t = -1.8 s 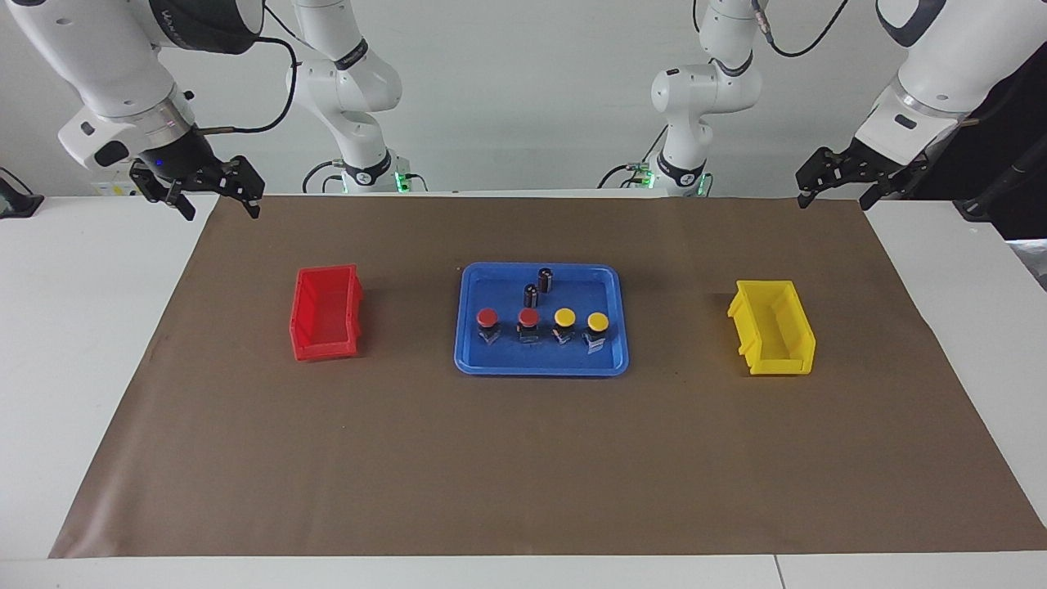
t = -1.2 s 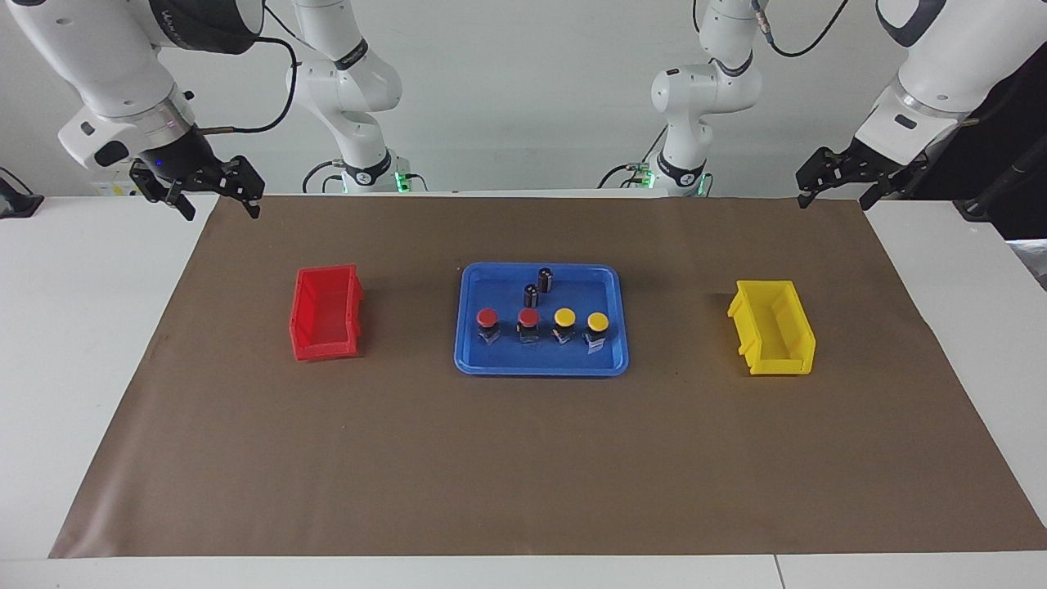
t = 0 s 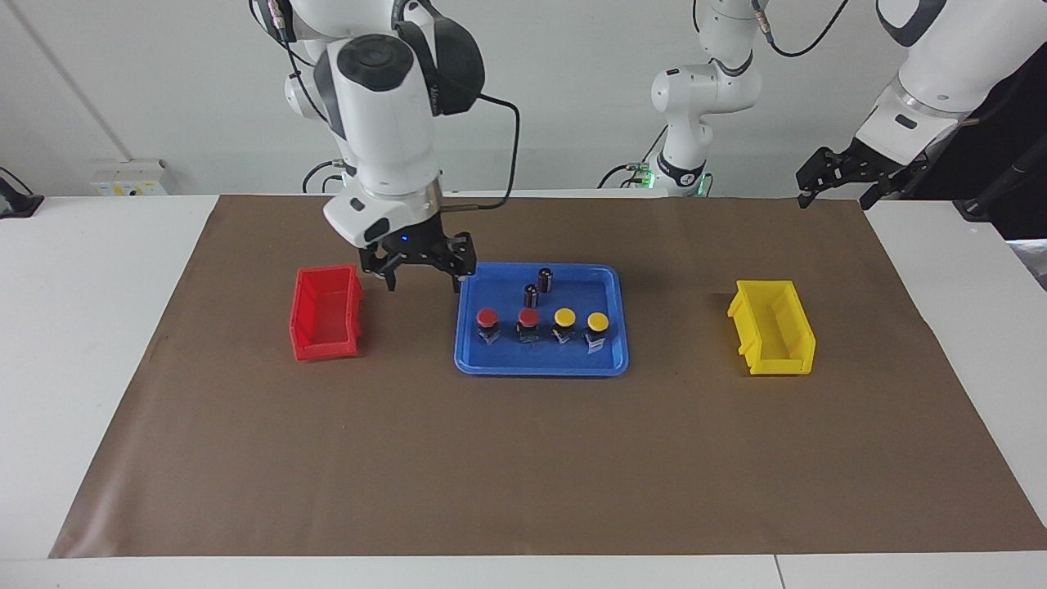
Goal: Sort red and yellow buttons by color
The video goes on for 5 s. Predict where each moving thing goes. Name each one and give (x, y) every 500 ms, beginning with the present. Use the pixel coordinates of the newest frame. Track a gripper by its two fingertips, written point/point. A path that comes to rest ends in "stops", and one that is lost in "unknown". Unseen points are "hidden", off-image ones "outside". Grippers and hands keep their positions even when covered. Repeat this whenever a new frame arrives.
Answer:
red push button: (487, 324) (487, 324) (487, 324) (487, 324) (487, 324) (484, 323) (420, 309) (340, 296) (322, 297) stops
yellow push button: (595, 330) (595, 330) (595, 330) (595, 330) (595, 330) (595, 330) (595, 330) (595, 330) (595, 330) (595, 330) (615, 321)
robot's left gripper: (806, 204)/(863, 205) (816, 202)/(872, 201) (818, 201)/(873, 200) (817, 200)/(871, 197) (816, 202)/(870, 198) (818, 211)/(872, 206) (687, 268)/(728, 257) (603, 316)/(637, 303) (590, 331)/(623, 317) (583, 332)/(615, 319) (589, 329)/(605, 321)
robot's right gripper: (397, 288)/(456, 290) (457, 324)/(506, 325) (461, 325)/(503, 326) (468, 324)/(505, 324) (471, 322)/(505, 322) (477, 324)/(497, 323) (423, 308)/(446, 308) (313, 287)/(335, 285) (308, 297)/(329, 293) stops

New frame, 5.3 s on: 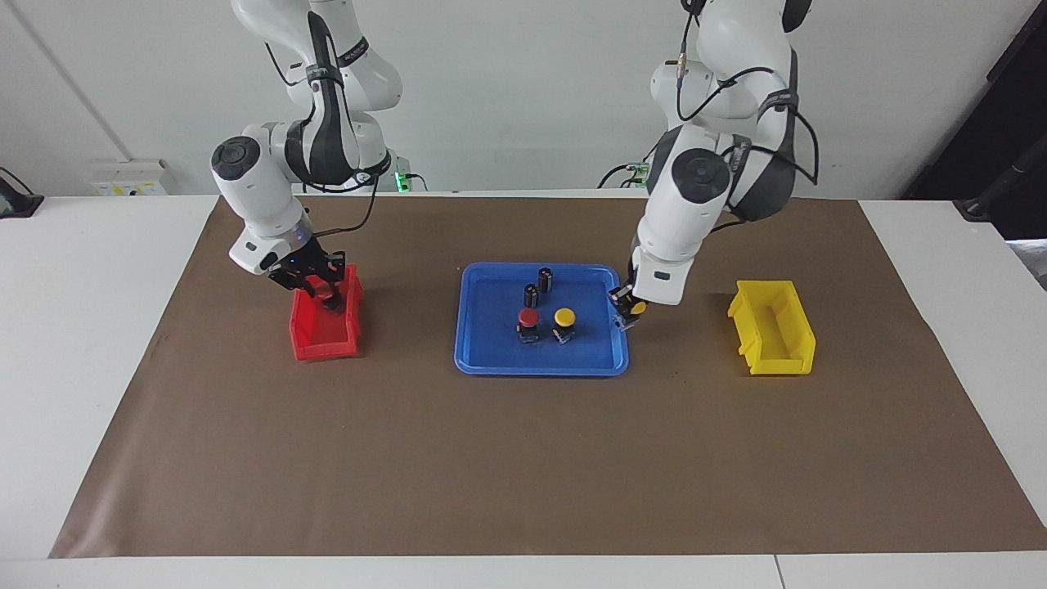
red push button: (528, 324) (528, 324) (528, 324) (528, 324) (528, 324) (528, 324) (512, 324) (467, 322) (349, 304) (316, 307) (324, 315)
yellow push button: (630, 314) (758, 306) (767, 315) (775, 321) (771, 313) stops
robot's left gripper: (625, 313)/(642, 304) (758, 303)/(779, 300) (782, 305)/(802, 304) (769, 319)/(789, 317) (767, 311)/(787, 310) (766, 311)/(790, 309) (774, 301)/(807, 297) (663, 309)/(706, 295) (573, 324)/(615, 309) (547, 332)/(587, 316) (548, 331)/(586, 316)
robot's right gripper: (314, 296)/(336, 292) (301, 290)/(333, 284) (447, 296)/(484, 295) (496, 320)/(531, 320) (515, 319)/(548, 318) (512, 323)/(545, 322) (518, 325)/(538, 324) (456, 322)/(479, 322) (317, 291)/(341, 288) (302, 304)/(324, 300) (311, 314)/(332, 310)

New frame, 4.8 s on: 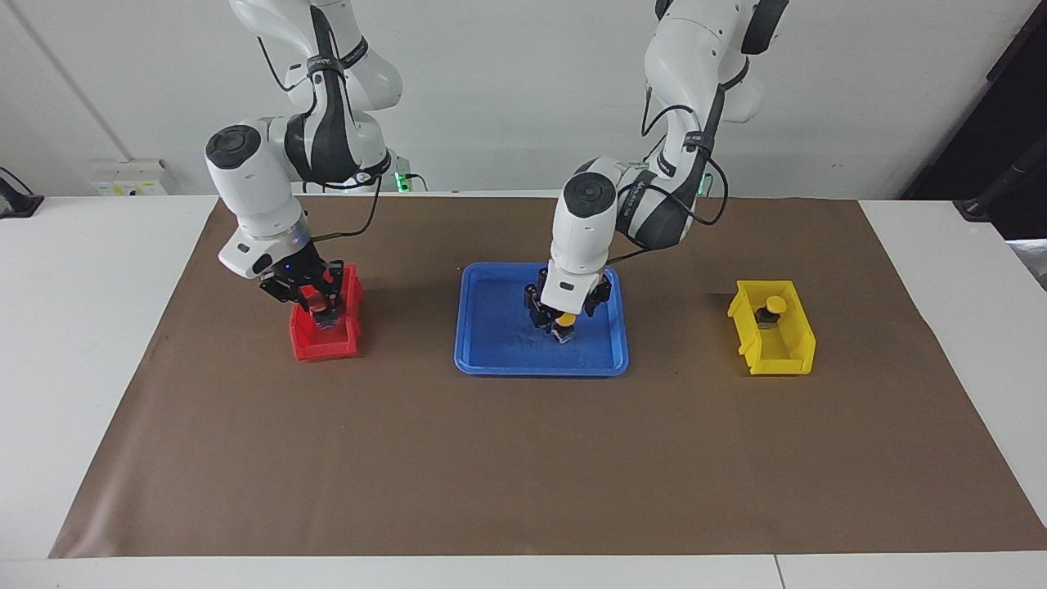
yellow push button: (563, 326) (563, 326) (569, 322) (680, 318) (810, 316) (816, 327) (800, 327) (790, 332) (782, 341) stops
robot's left gripper: (547, 331)/(586, 316) (550, 330)/(581, 317) (554, 325)/(571, 316) (655, 321)/(674, 312) (817, 314)/(840, 310) (814, 325)/(837, 326) (798, 323)/(820, 325) (788, 327)/(810, 329) (778, 338)/(799, 340) stops
robot's right gripper: (308, 310)/(330, 306) (315, 317)/(336, 314) (318, 321)/(339, 317) (311, 318)/(342, 313) (285, 289)/(324, 283) (204, 224)/(264, 219) (202, 229)/(264, 223) (196, 232)/(258, 227) (199, 225)/(260, 220) (199, 215)/(260, 210) (192, 214)/(253, 210)

